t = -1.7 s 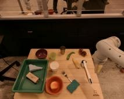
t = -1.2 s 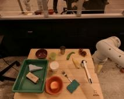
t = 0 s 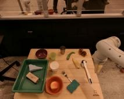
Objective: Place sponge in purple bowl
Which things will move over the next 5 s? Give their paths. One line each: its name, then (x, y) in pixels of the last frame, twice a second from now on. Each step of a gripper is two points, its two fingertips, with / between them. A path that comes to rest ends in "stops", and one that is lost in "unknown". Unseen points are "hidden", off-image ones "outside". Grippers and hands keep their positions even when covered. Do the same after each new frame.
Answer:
robot's right gripper: (96, 72)/(92, 58) (96, 72)/(92, 58) (96, 76)/(91, 62) (96, 83)/(88, 68) (95, 83)/(88, 68) (91, 85)/(82, 71) (79, 87)/(70, 74) (76, 87)/(68, 75) (78, 88)/(70, 76) (78, 90)/(69, 78) (76, 90)/(67, 79)

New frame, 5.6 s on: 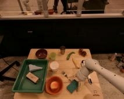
teal sponge: (73, 86) (72, 86) (71, 86) (71, 83) (71, 80) (70, 77) (68, 75) (68, 73) (65, 64) (59, 58) (56, 56)
robot's right gripper: (78, 90)/(69, 79) (76, 90)/(69, 82) (73, 86)/(72, 85) (73, 85)/(73, 85) (73, 82)/(73, 82) (71, 76)/(70, 75) (69, 73)/(69, 72) (69, 73)/(68, 72) (67, 64)/(67, 63) (60, 57)/(59, 56) (58, 56)/(57, 55)

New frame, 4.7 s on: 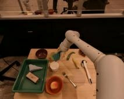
teal sponge: (57, 56) (56, 56) (54, 53) (49, 50) (46, 51) (45, 51) (44, 50) (44, 51) stops
robot's right gripper: (58, 56)/(58, 55) (58, 56)/(58, 55) (56, 54)/(56, 53) (50, 49)/(50, 49) (48, 51)/(48, 50) (47, 51)/(46, 50) (46, 49)/(45, 48) (46, 50)/(46, 49) (46, 52)/(45, 48) (48, 54)/(44, 46) (48, 54)/(43, 45)

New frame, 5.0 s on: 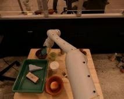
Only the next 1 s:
teal sponge: (44, 51) (41, 53) (40, 54)

